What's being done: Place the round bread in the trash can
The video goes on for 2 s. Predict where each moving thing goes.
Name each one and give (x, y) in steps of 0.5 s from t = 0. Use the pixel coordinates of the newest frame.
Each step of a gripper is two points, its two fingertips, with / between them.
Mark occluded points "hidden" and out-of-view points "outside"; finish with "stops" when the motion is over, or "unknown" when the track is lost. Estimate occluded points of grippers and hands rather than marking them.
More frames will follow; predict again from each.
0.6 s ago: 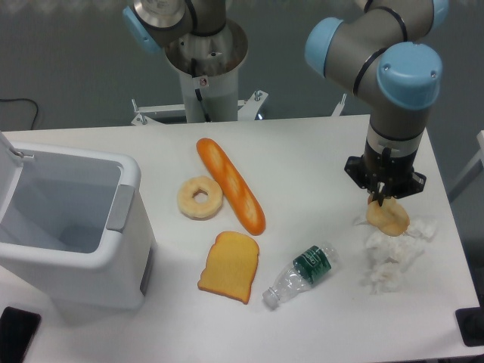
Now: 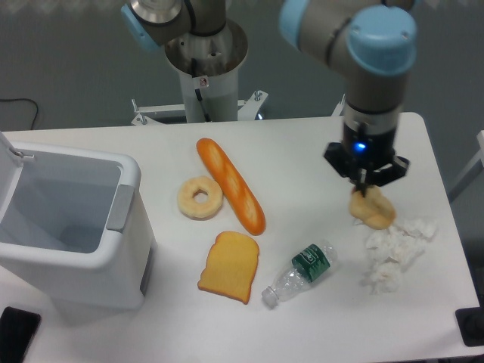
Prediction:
round bread roll: (372, 208) (274, 194) (149, 186) hidden hidden
gripper: (366, 193)/(366, 193) (265, 170)/(265, 170) (134, 165)/(134, 165) (62, 159)/(16, 135) (110, 157)/(61, 140)

